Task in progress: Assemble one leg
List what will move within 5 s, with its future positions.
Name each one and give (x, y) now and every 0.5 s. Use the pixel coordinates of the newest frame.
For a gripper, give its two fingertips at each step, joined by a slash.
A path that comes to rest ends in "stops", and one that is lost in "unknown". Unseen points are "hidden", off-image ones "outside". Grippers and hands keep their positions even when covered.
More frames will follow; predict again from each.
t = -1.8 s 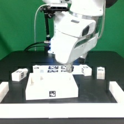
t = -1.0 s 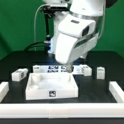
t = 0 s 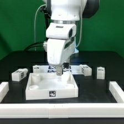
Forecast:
white square tabletop: (52, 85) (52, 85) (52, 85) (52, 85) (51, 84) (51, 83) (53, 84) (64, 86) (73, 88) (82, 90) (90, 93)
gripper: (60, 74)/(65, 68) (52, 74)/(51, 68) (50, 75)/(50, 69) (49, 78)/(49, 71) (51, 77)/(51, 73) (51, 76)/(51, 75) (51, 76)/(51, 75) (63, 78)/(63, 77) (74, 81)/(74, 80) (78, 82)/(78, 81) (84, 84)/(83, 84)

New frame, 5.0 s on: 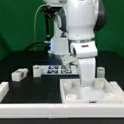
white square tabletop: (90, 93) (87, 93) stops
gripper: (84, 84)/(83, 84) (87, 84)/(87, 84) (87, 87)/(87, 82) (87, 88)/(86, 81) (86, 82)/(86, 76) (85, 73)/(88, 68) (81, 72)/(92, 68) (86, 70)/(102, 68) (91, 69)/(108, 68) (90, 69)/(107, 68) (93, 68)/(109, 68)

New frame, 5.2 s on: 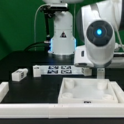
white table leg with marker tags: (101, 73) (101, 73) (101, 73) (101, 73) (101, 73) (101, 73) (102, 73) (102, 70) (102, 64) (104, 61) (106, 58)
gripper: (93, 68)/(109, 68) (94, 68)/(110, 68) (95, 68)/(112, 68) (95, 68)/(111, 68) (96, 69)/(111, 69) (95, 69)/(111, 69) (99, 69)/(106, 69) (99, 69)/(106, 69) (99, 58)/(106, 58) (100, 59)/(108, 58) (102, 57)/(109, 56)

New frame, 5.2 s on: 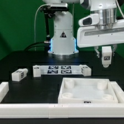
white table leg with marker tags: (107, 56) (109, 59) (109, 65) (109, 69) (107, 74) (106, 78) (106, 80) (108, 80) (111, 76) (111, 79) (110, 80)
gripper: (103, 57)/(111, 56) (102, 58)/(110, 57) (104, 68)/(112, 67) (103, 71)/(112, 69) (103, 80)/(113, 78) (98, 83)/(108, 81) (98, 84)/(108, 83) (101, 84)/(111, 83) (103, 79)/(113, 78) (103, 83)/(112, 81) (103, 84)/(113, 83)

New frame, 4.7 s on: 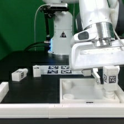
white square tabletop: (88, 93) (88, 93) (87, 93) (87, 92) (87, 92) (87, 92) (87, 92) (87, 92) (87, 92) (87, 92) (85, 92)
white table leg with marker tags: (110, 80) (110, 81) (108, 81) (107, 83) (108, 85) (108, 85) (108, 85) (108, 85) (108, 85) (107, 85) (104, 85)
gripper: (103, 84)/(113, 82) (102, 83)/(112, 82) (102, 82)/(112, 81) (100, 86)/(110, 85) (101, 88)/(110, 87) (95, 89)/(115, 86) (95, 89)/(116, 86) (95, 82)/(116, 80) (96, 85)/(118, 81) (93, 86)/(115, 82) (100, 85)/(109, 84)

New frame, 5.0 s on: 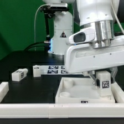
white square tabletop: (85, 92) (87, 92) (90, 93) (90, 93) (90, 93) (89, 92) (88, 92) (90, 92) (91, 93) (90, 93) (89, 92)
white table leg with marker tags: (104, 85) (105, 85) (108, 85) (109, 85) (110, 85) (110, 86) (111, 86) (112, 86) (110, 86) stops
gripper: (100, 85)/(109, 84) (100, 85)/(110, 84) (104, 84)/(112, 84) (107, 84)/(111, 85) (103, 84)/(119, 85) (101, 85)/outside (102, 85)/outside (108, 85)/(118, 84) (106, 85)/(117, 84) (106, 84)/(113, 84) (107, 83)/(113, 84)

